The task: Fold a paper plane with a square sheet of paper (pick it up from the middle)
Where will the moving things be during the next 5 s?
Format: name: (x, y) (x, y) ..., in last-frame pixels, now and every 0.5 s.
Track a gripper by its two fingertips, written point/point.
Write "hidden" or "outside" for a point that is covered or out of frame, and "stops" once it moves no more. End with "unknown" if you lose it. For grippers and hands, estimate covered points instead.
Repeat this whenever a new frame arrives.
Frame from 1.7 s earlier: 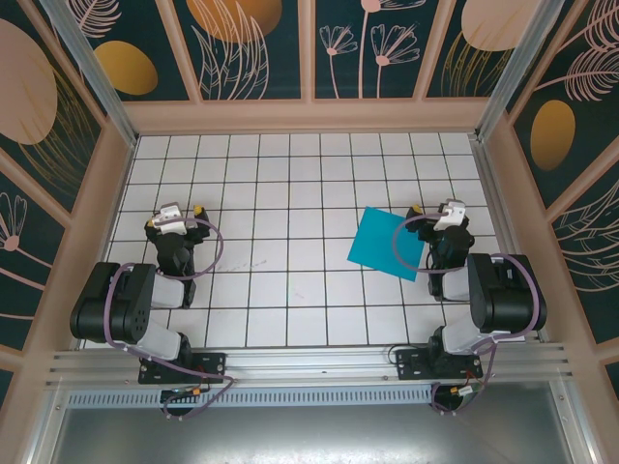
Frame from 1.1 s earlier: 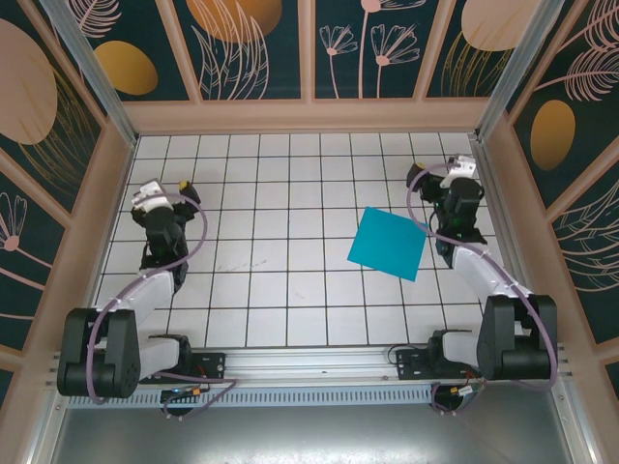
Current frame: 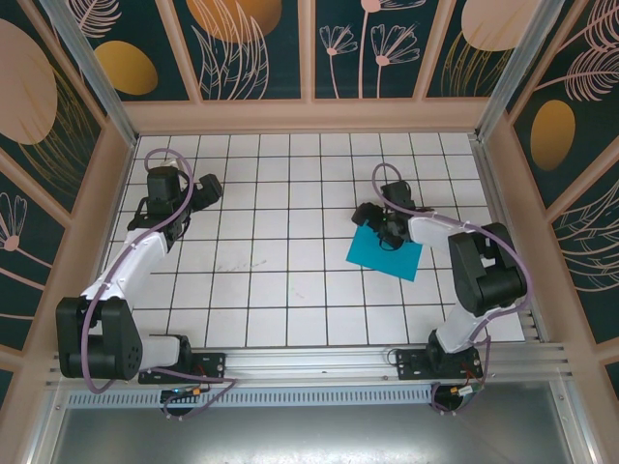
teal square paper sheet: (388, 243) (362, 263) (352, 271) (352, 270) (352, 270) (352, 269) (352, 269) (350, 266) (340, 259) (327, 249) (314, 239)
robot's left gripper: (182, 197)/(212, 183) (184, 196)/(213, 183) (186, 197)/(215, 184) (186, 198)/(216, 185) (187, 199)/(216, 186) (193, 207)/(221, 193) (206, 224)/(229, 208) (226, 232)/(245, 215) (240, 241)/(254, 224) (264, 237)/(272, 224) (282, 234)/(287, 226)
robot's right gripper: (358, 219)/(383, 235) (318, 253)/(346, 259) (332, 250)/(366, 255) (335, 262)/(366, 264) (339, 264)/(366, 265) (339, 260)/(365, 262) (337, 274)/(368, 275) (346, 275)/(366, 275) (333, 253)/(338, 255) (316, 239)/(318, 242) (317, 238)/(319, 243)

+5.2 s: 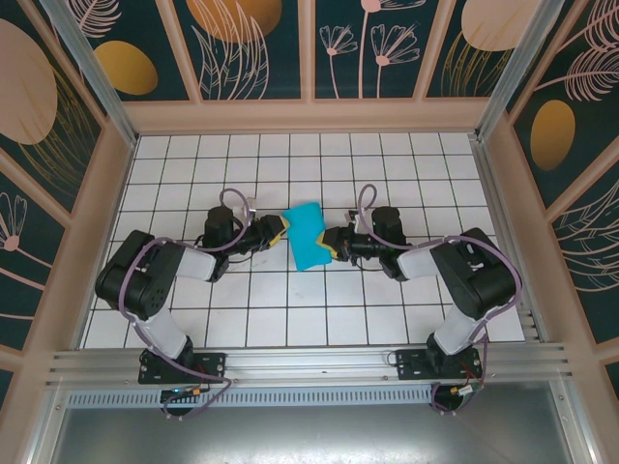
teal square paper sheet: (309, 235) (309, 235) (311, 236) (317, 240) (323, 243) stops
robot's left gripper: (285, 231)/(288, 224) (289, 226)/(289, 225) (293, 226)/(294, 226) (301, 225)/(302, 224) (327, 226)/(327, 226) (321, 222)/(321, 222) (313, 228)/(313, 228) (312, 228)/(314, 227) (294, 217)/(311, 211) (261, 215)/(290, 206) (266, 219)/(291, 211)
robot's right gripper: (317, 240)/(319, 245) (315, 240)/(317, 245) (309, 243)/(321, 252) (327, 229)/(346, 243) (350, 233)/(366, 247) (343, 240)/(357, 251) (333, 235)/(346, 243) (332, 238)/(342, 244) (332, 241)/(342, 245) (328, 244)/(342, 247) (327, 245)/(343, 248)

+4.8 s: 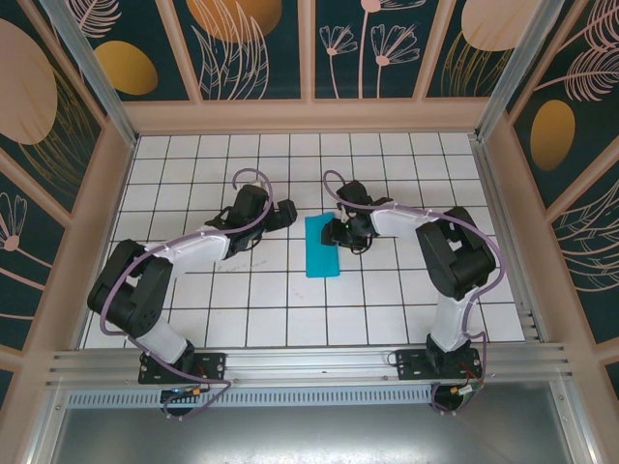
robot's left gripper: (261, 217)/(289, 209) (276, 220)/(297, 214) (289, 229)/(301, 225) (299, 232)/(307, 230) (309, 234)/(313, 233) (311, 235)/(313, 234) stops
robot's right gripper: (326, 245)/(342, 248) (327, 246)/(343, 248) (327, 246)/(343, 248) (328, 246)/(343, 248) (328, 246)/(343, 248) (328, 246)/(343, 248) (328, 246)/(343, 248) (328, 232)/(344, 235) (326, 233)/(326, 233) (318, 238)/(319, 238) (327, 241)/(328, 241)

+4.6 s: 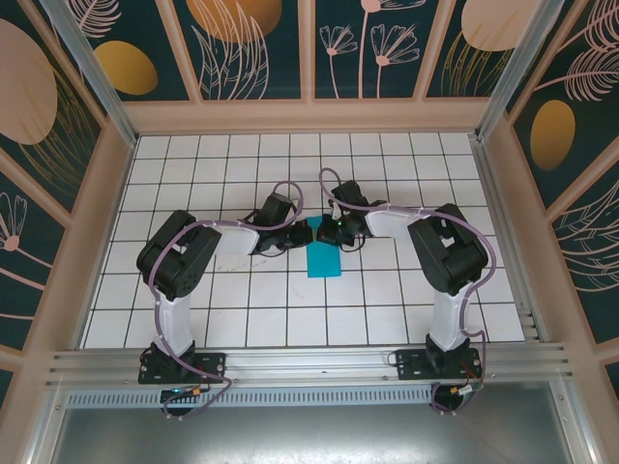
robot's right gripper: (319, 239)/(320, 239) (332, 241)/(332, 242) (344, 236)/(345, 237) (329, 235)/(329, 235) (340, 223)/(340, 223) (329, 227)/(329, 227) (338, 214)/(339, 215) (326, 221)/(326, 221) (347, 209)/(347, 209) (323, 241)/(324, 241) (326, 252)/(327, 252)

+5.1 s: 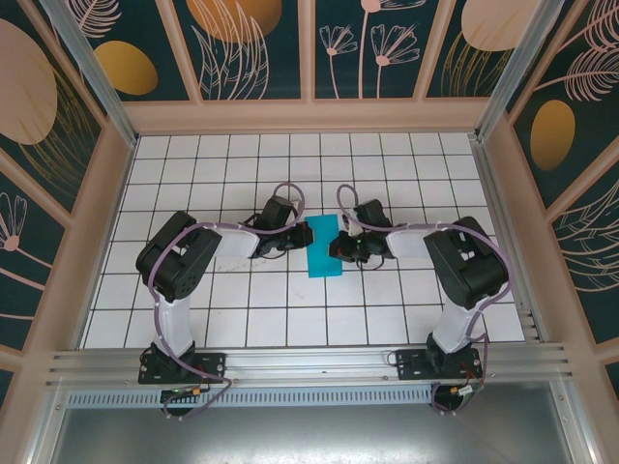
teal square paper sheet: (324, 246) (324, 246) (324, 246) (313, 249) (304, 251) (302, 252) stops
robot's left gripper: (309, 239)/(309, 239) (309, 239)/(309, 239) (309, 239)/(309, 239) (309, 239)/(309, 239) (285, 246)/(286, 246) (293, 236)/(295, 235) (305, 237)/(306, 237) (306, 240)/(306, 240) stops
robot's right gripper: (330, 254)/(330, 254) (339, 255)/(340, 255) (329, 257)/(330, 257) (341, 278)/(341, 278) (335, 251)/(336, 251) (317, 250)/(317, 251) (313, 249)/(313, 249) (311, 251)/(312, 251) (311, 251)/(312, 252) (312, 253)/(312, 254) (322, 272)/(323, 272)

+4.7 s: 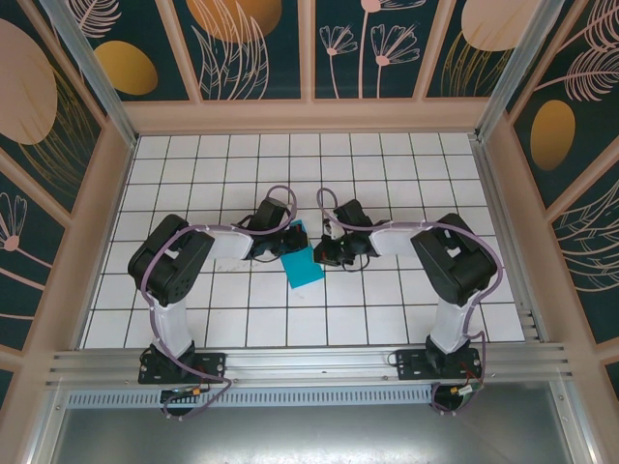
robot's left gripper: (305, 243)/(306, 243) (305, 243)/(306, 243) (306, 243)/(306, 243) (310, 243)/(311, 242) (311, 243)/(312, 243) (312, 242)/(313, 242) (304, 230)/(305, 230) (302, 221)/(303, 221) (299, 210)/(300, 210) (311, 231)/(311, 231) (311, 228)/(312, 228)
robot's right gripper: (314, 260)/(315, 260) (326, 275)/(327, 275) (316, 256)/(317, 256) (317, 261)/(317, 261) (317, 261)/(317, 261) (318, 263)/(319, 263) stops

